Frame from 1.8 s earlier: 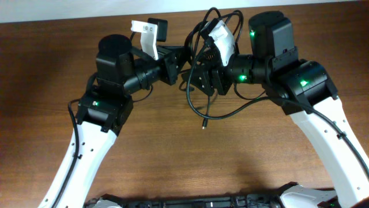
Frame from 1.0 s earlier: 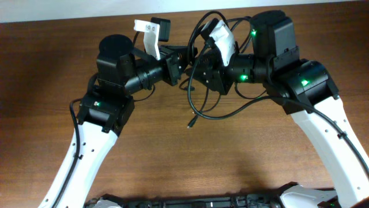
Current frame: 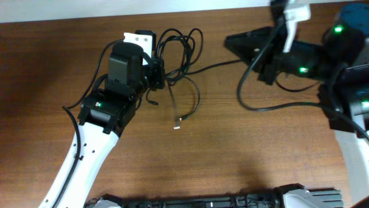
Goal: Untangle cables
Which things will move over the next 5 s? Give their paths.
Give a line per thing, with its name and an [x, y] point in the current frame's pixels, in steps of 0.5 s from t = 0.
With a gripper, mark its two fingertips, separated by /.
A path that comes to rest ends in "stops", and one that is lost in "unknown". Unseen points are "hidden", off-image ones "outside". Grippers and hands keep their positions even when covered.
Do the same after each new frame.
thick black USB cable: [186, 61] [204, 56] [218, 55] [223, 59] [218, 54] [208, 62] [225, 60] [233, 63] [230, 67] [225, 69] [219, 67]
thin black USB cable: [179, 73] [204, 71] [221, 74] [224, 81] [224, 76] [206, 82] [225, 82] [235, 87] [230, 89] [224, 88] [219, 83]
coiled black cable with silver plug: [174, 60] [195, 54] [210, 52] [217, 55] [213, 51] [204, 61] [219, 58] [227, 63] [225, 65] [220, 68] [215, 66]
robot's left gripper: [157, 58]/[157, 58] [174, 42]/[174, 42] [198, 47]/[198, 47] [206, 45]/[206, 45] [199, 47]/[199, 47] [193, 52]/[193, 52] [211, 46]/[211, 46] [224, 51]/[224, 51] [219, 54]/[219, 54] [209, 70]/[209, 70] [208, 54]/[208, 54]
robot's right gripper: [227, 44]/[229, 41] [224, 62]/[233, 52] [198, 82]/[205, 63] [190, 90]/[195, 71] [189, 85]/[189, 84] [232, 65]/[250, 48] [208, 82]/[222, 59] [209, 80]/[217, 63] [213, 70]/[213, 70] [231, 55]/[231, 55] [234, 66]/[264, 52]

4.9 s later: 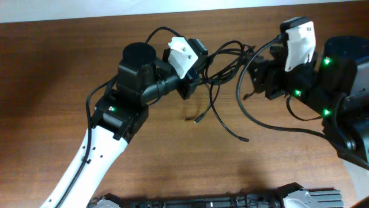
thick black USB cable: [223, 70] [203, 52] [202, 49] [213, 52] [217, 56] [214, 62] [213, 73] [219, 78] [231, 77] [239, 85] [247, 94]
thin black USB cable: [224, 87] [202, 68] [201, 61] [209, 64] [213, 67] [211, 72] [209, 84] [215, 91] [227, 90] [234, 99] [240, 108]
coiled black cable with silver plug: [219, 70] [198, 50] [198, 45] [209, 49] [214, 52] [210, 58] [208, 72] [215, 80] [226, 79] [233, 87] [242, 94]
robot's left gripper: [211, 60]/[211, 60] [177, 35]/[177, 35] [197, 40]/[197, 40] [206, 46]/[206, 46] [213, 50]/[213, 50] [199, 54]/[199, 54] [201, 73]/[201, 73] [209, 59]/[209, 59] [224, 66]/[224, 66] [230, 75]/[230, 75] [235, 82]/[235, 82]
robot's right gripper: [244, 60]/[267, 51] [217, 86]/[237, 65] [198, 81]/[210, 58] [202, 76]/[210, 56] [211, 64]/[211, 64] [215, 66]/[215, 66] [256, 20]/[256, 20] [249, 50]/[267, 42] [251, 65]/[270, 45] [246, 64]/[263, 42] [240, 66]/[254, 42]

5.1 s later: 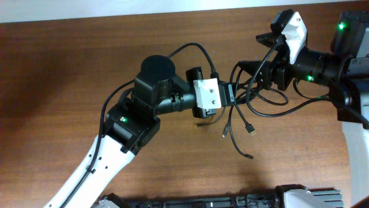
thick black USB cable: [249, 96] [246, 96] [242, 92] [254, 75] [260, 67] [255, 73] [240, 67] [208, 66] [218, 56] [230, 53] [231, 44]
thin black USB cable: [241, 110] [238, 109] [234, 107] [243, 99] [241, 94] [219, 94] [203, 87] [194, 82] [203, 74] [213, 69] [214, 64]
coiled black cable with silver plug: [243, 96] [240, 97] [238, 92] [245, 87] [241, 83] [219, 81] [203, 71] [198, 60] [208, 50] [219, 45] [223, 35]
robot's left gripper: [238, 86]/[238, 86] [237, 81]/[237, 81] [237, 78]/[237, 78] [239, 92]/[239, 92] [223, 94]/[223, 94] [197, 83]/[197, 83] [178, 71]/[178, 71] [181, 54]/[181, 54] [191, 43]/[191, 43] [204, 31]/[204, 31] [210, 29]/[210, 29]
robot's right gripper: [240, 63]/[255, 40] [240, 69]/[255, 49] [240, 69]/[255, 49] [261, 34]/[281, 31] [303, 34]/[331, 45] [325, 43]/[353, 59] [334, 47]/[362, 66] [297, 49]/[315, 55] [243, 66]/[255, 57] [208, 67]/[226, 61] [206, 58]/[218, 57]

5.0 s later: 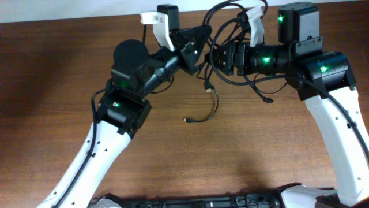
thick black USB cable: [231, 44] [219, 39] [168, 37] [151, 36] [159, 53] [179, 71] [186, 81] [189, 81] [188, 74] [195, 70] [216, 63]
thin black USB cable: [214, 64] [216, 64] [159, 61] [148, 60] [153, 64] [178, 75] [185, 82] [189, 87] [190, 92] [195, 93] [208, 88]
coiled black cable with silver plug: [223, 35] [214, 35] [155, 30] [136, 32] [150, 44] [175, 58] [182, 64] [185, 64] [186, 62] [192, 59] [206, 56]
robot's left gripper: [210, 29]/[210, 29] [197, 30]/[197, 30] [131, 16]/[131, 16] [114, 18]/[114, 18] [142, 29]/[142, 29] [177, 43]/[177, 43] [172, 43]/[172, 43] [138, 51]/[138, 51] [159, 49]/[159, 49] [175, 48]/[175, 48] [180, 55]/[180, 55]
robot's right gripper: [206, 58]/[218, 57] [208, 60]/[209, 60] [209, 60]/[209, 60] [207, 62]/[222, 61] [203, 67]/[224, 59] [201, 76]/[214, 56] [210, 68]/[210, 68] [211, 68]/[211, 68] [213, 68]/[228, 54] [217, 57]/[235, 44] [232, 33]/[252, 34]

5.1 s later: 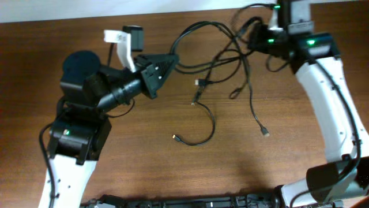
thick black USB cable: [220, 61] [216, 59] [143, 84] [174, 60] [199, 59] [195, 85] [189, 97] [188, 97] [188, 97] [206, 68] [275, 48]
thin black USB cable: [211, 87] [226, 82] [158, 103] [188, 102] [199, 103] [199, 109] [196, 107] [196, 107] [196, 107] [200, 105] [199, 104]
coiled black cable with silver plug: [209, 55] [201, 52] [137, 76] [170, 52] [195, 50] [188, 76] [179, 91] [179, 91] [179, 91] [182, 78] [183, 83]
robot's left gripper: [176, 57]/[176, 57] [143, 57]/[143, 57] [114, 56]/[114, 56] [140, 39]/[140, 39] [157, 36]/[157, 36] [150, 74]/[159, 76] [128, 92]/[158, 94] stops
robot's right gripper: [253, 37]/[272, 42] [283, 45]/[305, 55] [292, 49]/[313, 59] [252, 55]/[272, 50] [221, 71]/[242, 59] [227, 68]/[253, 59] [214, 74]/[237, 70] [177, 100]/[197, 99] [186, 103]/[187, 103] [216, 15]/[216, 15] outside

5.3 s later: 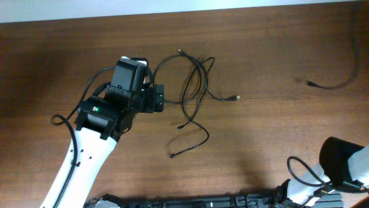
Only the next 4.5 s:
thick black USB cable: [348, 65] [355, 120] [355, 107] [352, 103] [354, 111] stops
thin black USB cable: [199, 104] [199, 104] [199, 104] [199, 104] [199, 104] [199, 104] [201, 103] [227, 90] [286, 60] [336, 50]
coiled black cable with silver plug: [183, 83] [183, 83] [183, 83] [183, 83] [183, 83] [183, 83] [183, 85] [186, 82] [193, 73] [198, 67]
robot's right gripper: outside outside outside outside outside [246, 29]/[273, 37] [199, 63]/[209, 63] [237, 10]/[238, 10] outside outside

